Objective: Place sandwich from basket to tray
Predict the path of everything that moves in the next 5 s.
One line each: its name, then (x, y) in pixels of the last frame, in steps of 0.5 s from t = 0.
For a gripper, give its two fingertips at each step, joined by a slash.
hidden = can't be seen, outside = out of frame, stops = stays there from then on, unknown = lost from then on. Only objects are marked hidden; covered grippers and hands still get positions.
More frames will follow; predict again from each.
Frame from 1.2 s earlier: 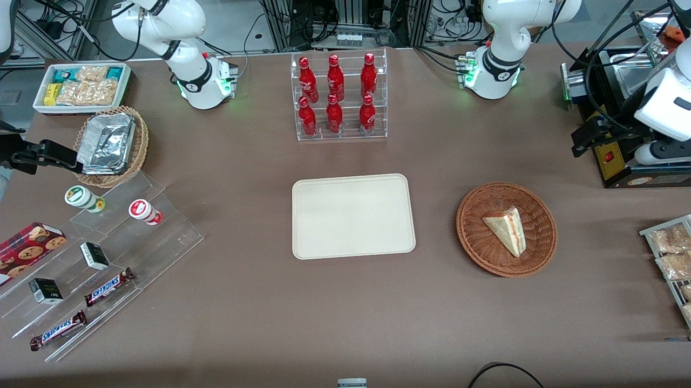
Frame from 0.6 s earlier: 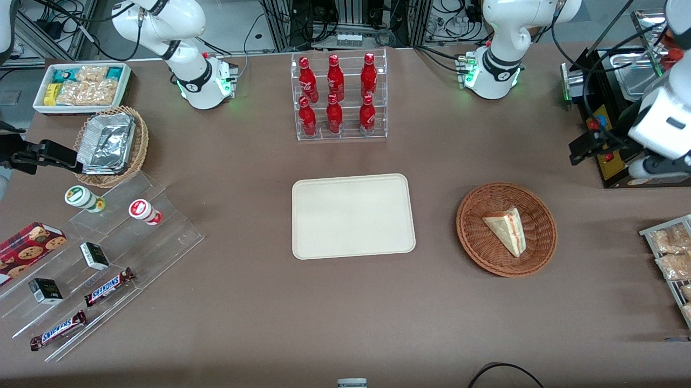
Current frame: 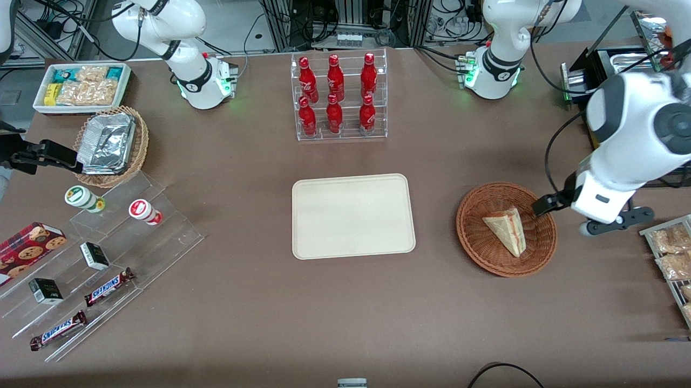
triangular sandwich: (507, 231) (507, 231) (507, 231) (507, 231) (474, 225) (431, 218) (388, 211) (366, 214) (354, 220) stops
gripper: (538, 212)/(574, 202) (518, 228)/(541, 211) (502, 225)/(522, 210) (497, 228)/(512, 218) (512, 223)/(518, 218) (468, 195)/(475, 192) (385, 188)/(391, 187) (358, 201)/(364, 200) (351, 209)/(356, 209) (342, 208)/(358, 206) (349, 199)/(382, 192)

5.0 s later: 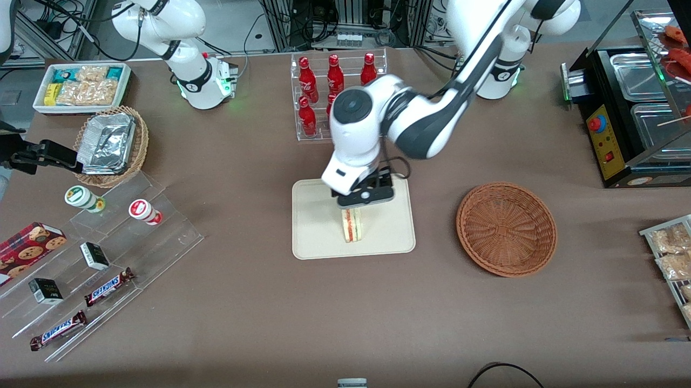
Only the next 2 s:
gripper: (346, 199)/(378, 193) (417, 184)/(456, 174) (504, 172)/(549, 165) (564, 165)/(611, 164) (573, 148)/(621, 149)

